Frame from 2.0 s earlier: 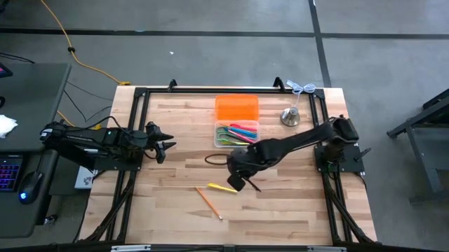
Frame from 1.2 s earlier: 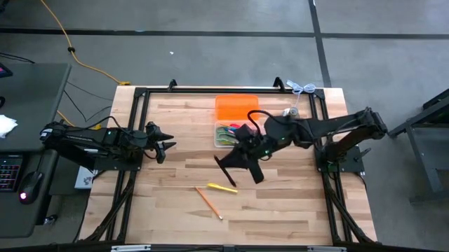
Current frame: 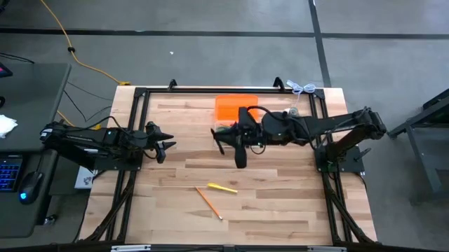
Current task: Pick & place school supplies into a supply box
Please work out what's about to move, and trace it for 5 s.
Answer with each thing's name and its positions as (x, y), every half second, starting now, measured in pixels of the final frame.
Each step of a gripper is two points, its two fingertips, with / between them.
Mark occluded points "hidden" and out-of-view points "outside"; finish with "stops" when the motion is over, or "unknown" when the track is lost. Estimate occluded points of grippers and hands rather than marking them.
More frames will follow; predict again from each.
black pen: (217, 141) (221, 127) (228, 122) hidden (237, 138) stops
robot's right gripper: (215, 138)/(215, 138) (220, 122)/(220, 122) (223, 122)/(223, 122) (228, 133)/(228, 133) (232, 134)/(232, 134) (232, 137)/(232, 135) (234, 138)/(234, 133) (231, 138)/(231, 133) (221, 172)/(220, 167) (222, 186)/(222, 180) (223, 193)/(223, 188)

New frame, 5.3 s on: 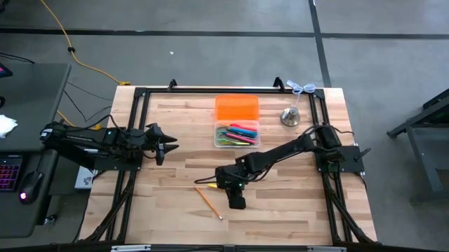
yellow pen: (222, 188) (222, 188) (222, 188) (222, 188) (222, 188) (222, 188) (222, 188) (222, 188) (223, 186) (226, 185) (228, 180)
robot's right gripper: (228, 199)/(228, 196) (221, 194)/(221, 189) (220, 196)/(219, 190) (225, 194)/(225, 188) (223, 191)/(222, 185) (222, 193)/(222, 186) (221, 194)/(221, 188) (222, 193)/(223, 188) (223, 188)/(223, 188) (222, 187)/(222, 187) (223, 179)/(224, 179)

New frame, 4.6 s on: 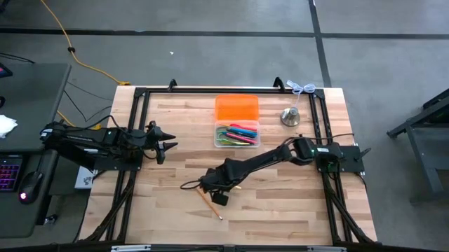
yellow pen: (227, 184) (229, 179) (230, 174) (225, 183) (203, 199) (199, 208) (199, 215) (196, 213) (188, 199) (196, 178) (207, 156)
robot's right gripper: (223, 186)/(223, 185) (224, 178)/(224, 178) (227, 170)/(227, 170) (224, 181)/(224, 180) (202, 202)/(202, 201) (194, 210)/(194, 210) (202, 223)/(202, 223) (201, 223)/(201, 223) (186, 203)/(186, 203) (191, 180)/(191, 180) (204, 156)/(204, 156)

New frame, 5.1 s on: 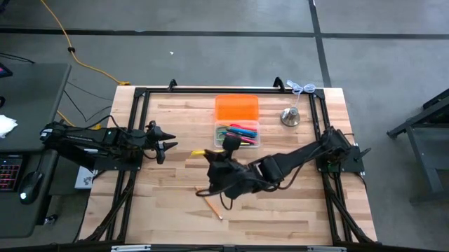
yellow pen: (209, 152) (222, 140) hidden hidden hidden hidden (234, 124) (234, 126) (237, 130) stops
robot's right gripper: (206, 154)/(206, 154) (217, 143)/(217, 142) (232, 132)/(232, 131) (236, 123)/(236, 123) (237, 119)/(237, 119) (235, 121)/(235, 120) (233, 127)/(233, 127) (230, 129)/(230, 128) (234, 133)/(234, 132) stops

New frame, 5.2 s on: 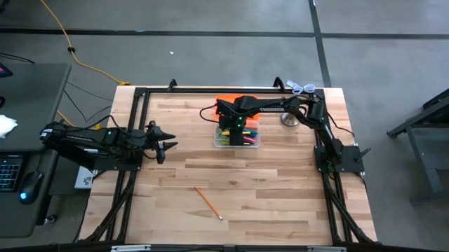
robot's left gripper: (176, 137)/(178, 143) (176, 137)/(178, 143) (176, 136)/(178, 143) (176, 139)/(178, 145) (177, 141)/(178, 148) (182, 145)/(183, 151) (190, 155)/(191, 159) (196, 164)/(198, 169) (194, 181)/(197, 184) (202, 191)/(206, 194) (203, 195)/(209, 197)
robot's right gripper: (233, 136)/(233, 133) (236, 138)/(237, 135) (235, 132)/(236, 128) (234, 133)/(235, 129) (243, 132)/(244, 128) (260, 137)/(261, 134) (271, 139)/(272, 136) (276, 140)/(276, 137) (277, 140)/(277, 137) (281, 142)/(281, 139) (291, 142)/(291, 139)

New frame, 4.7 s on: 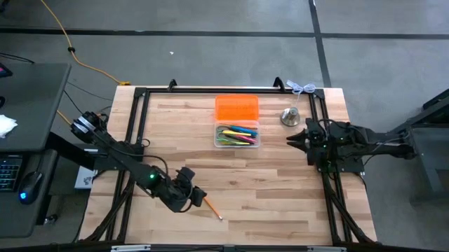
robot's left gripper: (202, 192)/(207, 195) (202, 195)/(208, 197) (204, 196)/(210, 196) (203, 200)/(210, 198) (204, 198)/(211, 195) (203, 205)/(210, 201) (204, 202)/(211, 198) (202, 203)/(209, 200) (204, 200)/(205, 199) (205, 199)/(206, 198) (208, 192)/(209, 192)

